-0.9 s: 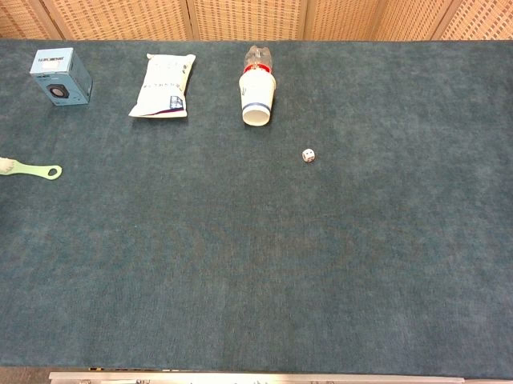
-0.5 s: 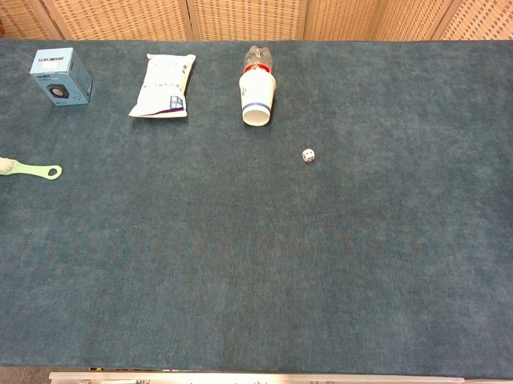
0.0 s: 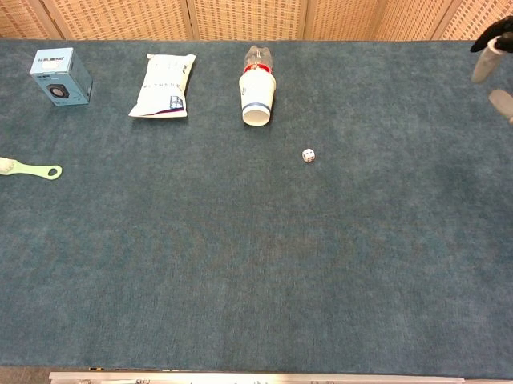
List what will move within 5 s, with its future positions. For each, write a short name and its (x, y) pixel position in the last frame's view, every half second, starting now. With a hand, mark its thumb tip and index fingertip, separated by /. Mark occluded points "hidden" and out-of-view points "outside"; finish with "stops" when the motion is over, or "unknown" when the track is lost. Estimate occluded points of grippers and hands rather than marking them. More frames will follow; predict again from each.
five-fingered robot hand: (493, 94)/(477, 79) (437, 83)/(411, 75) (387, 83)/(358, 80) (365, 89)/(342, 92) (355, 91)/(334, 95) (337, 109)/(318, 114) (330, 116)/(313, 122) (326, 124)/(311, 132) (324, 134)/(310, 141) (321, 138)/(308, 145) (320, 140)/(307, 147)

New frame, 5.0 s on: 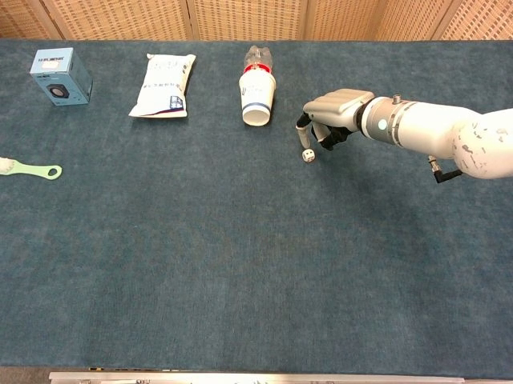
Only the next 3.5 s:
five-fingered robot hand: (320, 140)/(307, 147) (321, 142)/(309, 150) (323, 143)/(315, 152) (320, 146)/(315, 157) (323, 142)/(318, 153) (340, 122)/(326, 128) (417, 113)/(379, 104) (471, 110)/(417, 90)

